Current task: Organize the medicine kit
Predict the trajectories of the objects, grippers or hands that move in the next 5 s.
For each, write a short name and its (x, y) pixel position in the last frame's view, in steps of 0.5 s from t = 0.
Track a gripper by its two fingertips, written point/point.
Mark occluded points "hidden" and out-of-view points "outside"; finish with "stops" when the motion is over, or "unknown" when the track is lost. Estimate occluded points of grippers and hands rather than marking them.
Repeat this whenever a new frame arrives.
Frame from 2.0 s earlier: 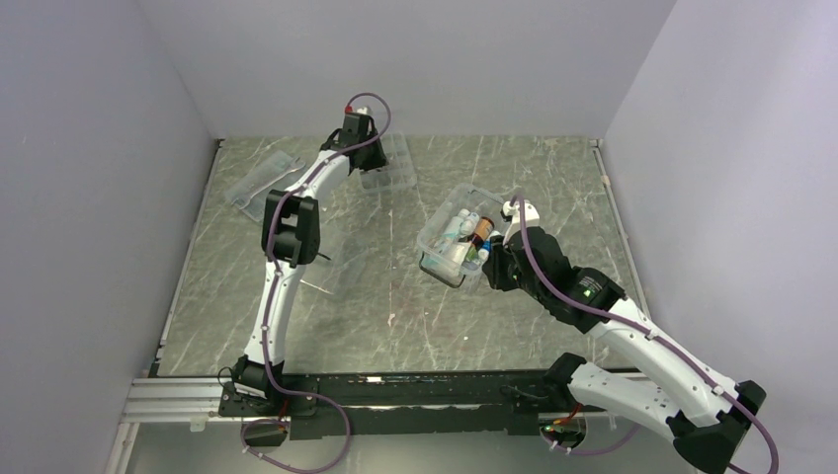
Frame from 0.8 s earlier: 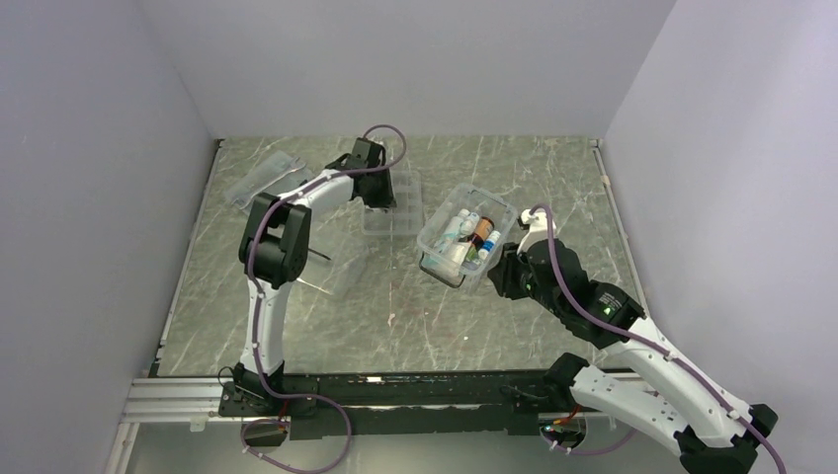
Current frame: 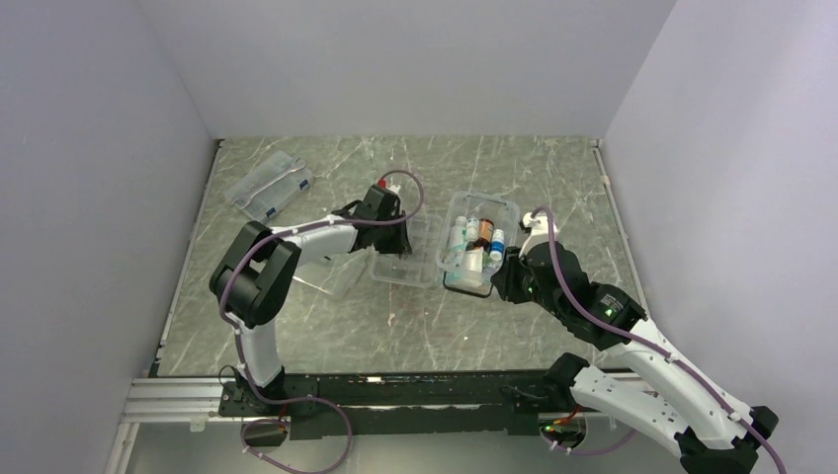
clear divider tray: (403, 250) (407, 271) (400, 288) (388, 302) stops
robot's left gripper: (406, 252)/(410, 252) (408, 274)/(412, 273) (401, 295)/(410, 294) (378, 299)/(398, 299) (360, 290)/(386, 291) (313, 280)/(349, 280) (280, 285)/(316, 288) (277, 288)/(313, 292) stops
robot's right gripper: (495, 277)/(503, 276) (484, 284)/(492, 282) (458, 297)/(465, 295) (438, 301)/(446, 299) (424, 309)/(431, 307) (397, 320)/(405, 317) (376, 323)/(384, 319) (372, 326)/(379, 323) (365, 320)/(375, 315) (369, 308)/(390, 301) (375, 285)/(388, 284)

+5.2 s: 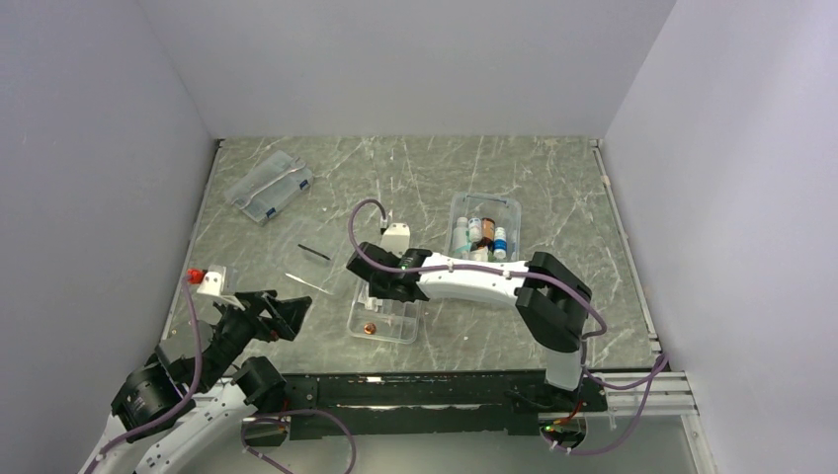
clear divider tray: (385, 301) (385, 301) (385, 300) (383, 299) (384, 291) (380, 263) (402, 224) (438, 208) (470, 210) (480, 225) (484, 232)
robot's right gripper: (378, 286)/(390, 286) (381, 289)/(392, 290) (385, 291)/(393, 291) (383, 290)/(387, 291) (384, 283)/(387, 283) (377, 256)/(381, 256) (402, 210)/(406, 211) (442, 191)/(446, 192) (471, 204)/(475, 204) (479, 216)/(483, 217) (485, 224)/(489, 224)

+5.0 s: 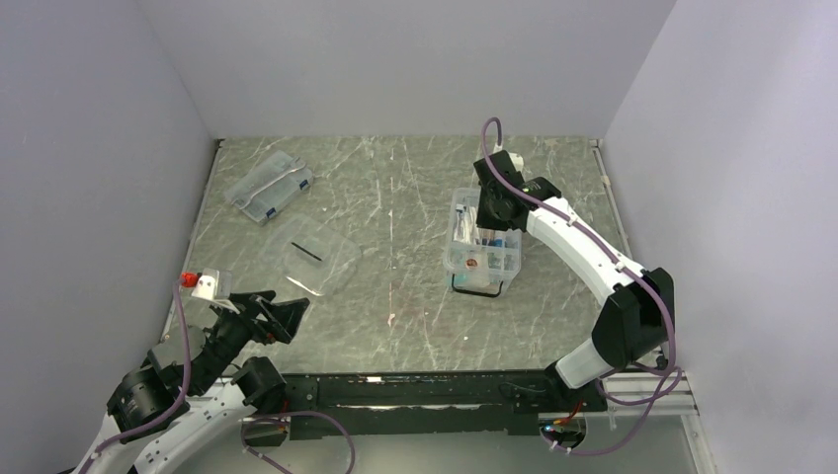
robot's right gripper: (485, 224)/(489, 224) (483, 222)/(487, 222) (482, 224)/(486, 225) (485, 224)/(488, 224) (483, 227)/(487, 228) (476, 225)/(491, 227) (486, 214)/(509, 217) (523, 221)/(542, 227) (542, 221)/(545, 222) (528, 219)/(528, 219) (508, 208)/(508, 208)

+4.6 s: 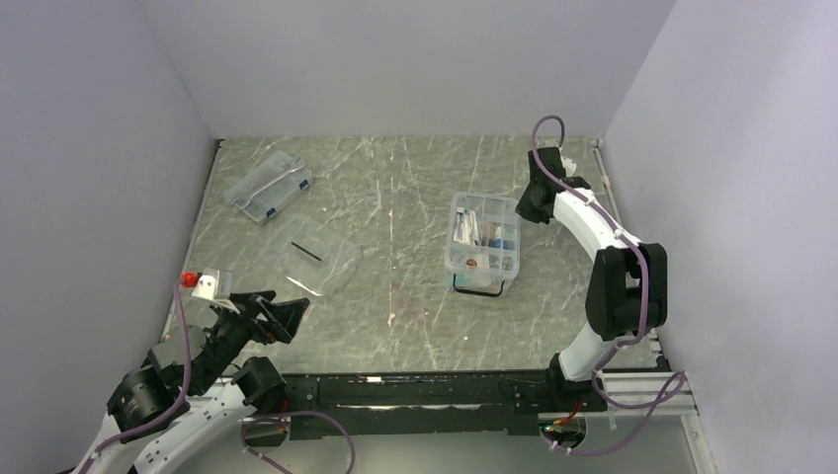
clear divider tray: (483, 234) (469, 234) (437, 242) (415, 252) (414, 253) (414, 253) (414, 253) (414, 253) (419, 246) (427, 237) (431, 235)
clear medicine box with red cross: (483, 241) (470, 242) (438, 250) (416, 259) (414, 261) (414, 261) (414, 261) (414, 261) (419, 254) (427, 246) (430, 244)
robot's left gripper: (274, 291)/(307, 298) (274, 291)/(307, 298) (276, 291)/(309, 297) (280, 291)/(314, 297) (285, 286)/(322, 291) (299, 253)/(340, 256) (317, 222)/(349, 218) (364, 219)/(384, 213) (375, 219)/(393, 214) (377, 242)/(395, 239) (361, 240)/(383, 240)
robot's right gripper: (526, 216)/(526, 216) (501, 208)/(501, 208) (450, 203)/(450, 203) (428, 219)/(428, 219) (451, 184)/(451, 184) (410, 278)/(410, 278) (398, 313)/(398, 313) (401, 317)/(401, 317) (417, 296)/(417, 296) (450, 280)/(450, 280) (465, 278)/(465, 278)

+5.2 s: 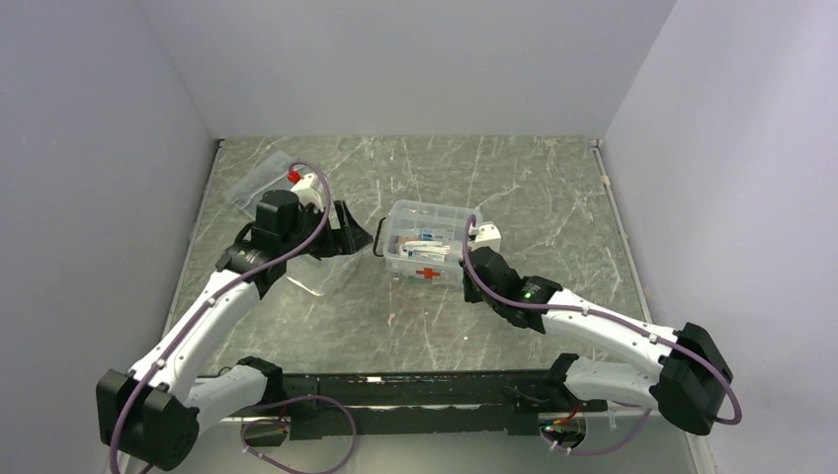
clear lid with black handle: (309, 254) (309, 254) (309, 254) (309, 254) (309, 254) (309, 254) (309, 253) (310, 249) (312, 239) (327, 210) (369, 196)
robot's left gripper: (344, 239)/(371, 238) (297, 250)/(332, 238) (282, 263)/(312, 243) (290, 266)/(312, 247) (296, 262)/(314, 246) (301, 256)/(312, 245) (307, 249)/(308, 248) (308, 252)/(308, 252) (303, 234)/(303, 234) (310, 210)/(310, 210) (356, 189)/(356, 189)
robot's right gripper: (466, 279)/(466, 279) (464, 279)/(469, 278) (465, 280)/(471, 278) (471, 281)/(476, 279) (475, 283)/(480, 282) (475, 286)/(480, 284) (475, 287)/(480, 286) (476, 287)/(480, 286) (478, 288)/(483, 286) (483, 281)/(487, 280) (498, 277)/(503, 275)

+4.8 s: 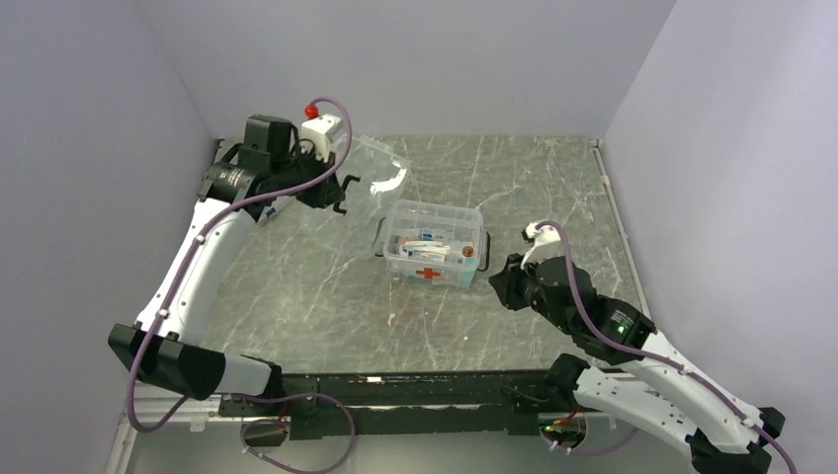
clear lid with black handle: (354, 194) (401, 199) (425, 215) (430, 229) (433, 233) stops
robot's left gripper: (343, 195)/(343, 195) (392, 198)/(392, 198) (419, 217)/(419, 217) (421, 225)/(421, 225) (438, 221)/(438, 221) (439, 224)/(439, 224) (436, 226)/(436, 226) stops
robot's right gripper: (492, 277)/(497, 276) (509, 275)/(516, 273) (512, 281)/(518, 279) (511, 283)/(517, 280) (510, 285)/(517, 283) (512, 287)/(519, 285) (511, 287)/(517, 285) (508, 288)/(514, 286) stops

